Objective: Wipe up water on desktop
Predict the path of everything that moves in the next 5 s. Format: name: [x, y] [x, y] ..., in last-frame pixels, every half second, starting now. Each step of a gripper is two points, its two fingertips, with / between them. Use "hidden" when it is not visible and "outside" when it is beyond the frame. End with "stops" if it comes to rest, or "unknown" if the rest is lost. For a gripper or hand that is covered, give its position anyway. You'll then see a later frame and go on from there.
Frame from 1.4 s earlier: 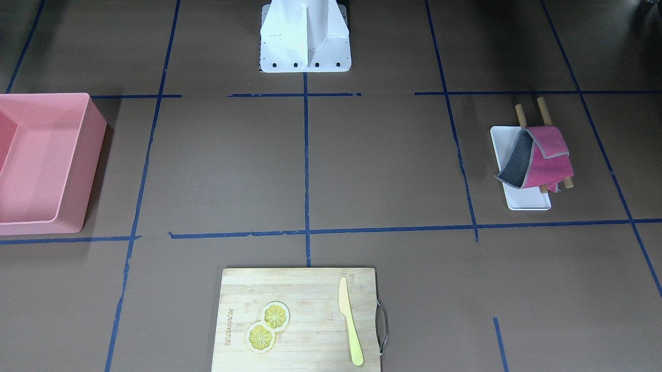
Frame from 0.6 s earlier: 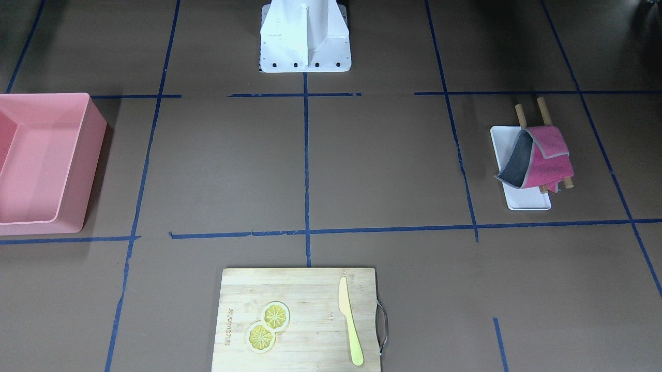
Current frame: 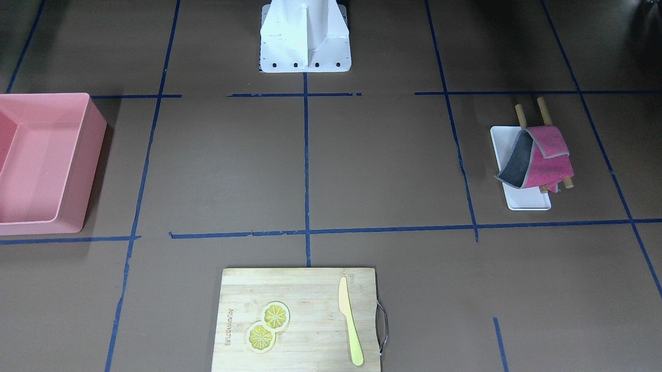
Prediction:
pink and grey cloth: [537, 158] [537, 158] [537, 158] [537, 158] [537, 158] [537, 158] [537, 158] [540, 159] [545, 160] [546, 153] [546, 146]
robot's left gripper: outside [649, 134]/[616, 124] [609, 152]/[578, 142] [592, 158]/[562, 149] [580, 159]/[552, 150] [575, 159]/[553, 152] [569, 158]/[557, 154] [565, 157]/[560, 155] [575, 157]/[574, 156] [601, 151]/[600, 151] [606, 130]/[604, 130]

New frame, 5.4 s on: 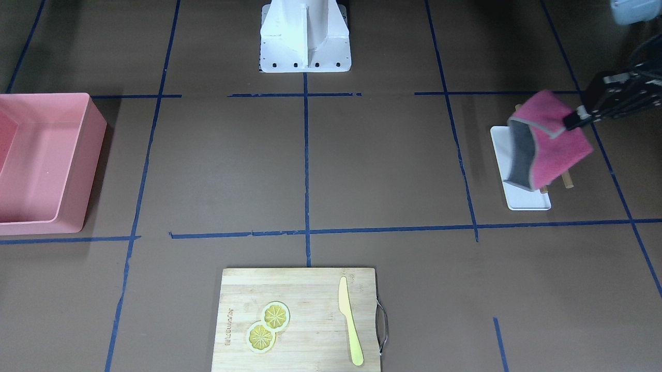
pink and grey cloth: [546, 141] [480, 150] [429, 150] [379, 150] [331, 149] [319, 143] [312, 140] [309, 137] [306, 134] stops
robot's left gripper: [567, 126]/[566, 126] [495, 138]/[494, 138] [440, 152]/[438, 152] [387, 147]/[386, 147] [340, 140]/[338, 140] [326, 135]/[325, 135] [312, 125]/[311, 125] [307, 122]/[306, 122] [308, 122]/[306, 122] [310, 122]/[306, 123] [328, 122]/[298, 122]
robot's right gripper: outside [13, 168]/outside [168, 152]/[120, 179] [267, 129]/[225, 156] [291, 111]/[254, 140] [306, 100]/[273, 129] [312, 97]/[280, 125] [311, 98]/[280, 125] [301, 108]/[290, 118] [298, 110]/[296, 111] [298, 105]/[296, 107]

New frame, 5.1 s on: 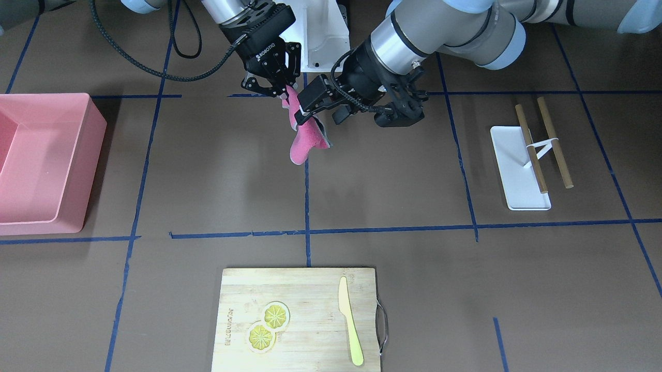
pink and grey cloth: [305, 129] [284, 120] [251, 117] [229, 120] [222, 130] [201, 156] [175, 186] [173, 200] [195, 196] [212, 173] [228, 146]
robot's left gripper: [333, 122]/[299, 122] [385, 131]/[350, 133] [485, 150]/[452, 148] [600, 171]/[563, 169] outside/[627, 155] outside/[630, 148] stops
robot's right gripper: [298, 105]/[296, 106] [280, 97]/[278, 99] [246, 89]/[244, 90] [217, 101]/[214, 102] [216, 109]/[213, 110] [207, 119]/[205, 120] [162, 171]/[160, 171] [138, 210]/[135, 211] [172, 190]/[170, 190] [224, 132]/[222, 132] [233, 108]/[231, 109]

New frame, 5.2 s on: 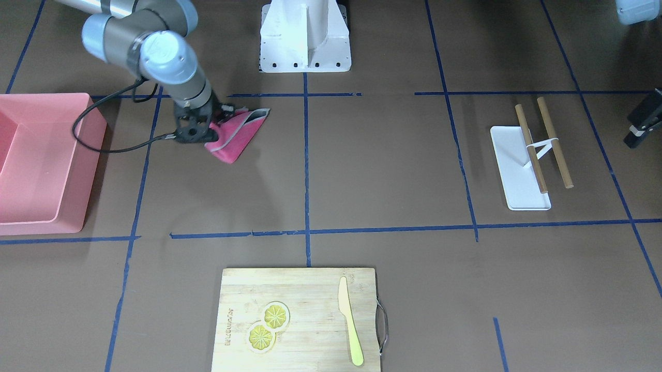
pink and grey cloth: [235, 134] [193, 161] [151, 187] [95, 175] [33, 149] [26, 155] [35, 170] [39, 178] stops
robot's left gripper: outside/[629, 145] outside/[628, 141] outside/[628, 141] outside/[640, 136] outside outside outside outside outside outside outside
robot's right gripper: [220, 125]/[217, 125] [167, 168]/[164, 168] [135, 180]/[133, 180] [95, 153]/[91, 153] [2, 127]/outside outside outside outside outside outside outside

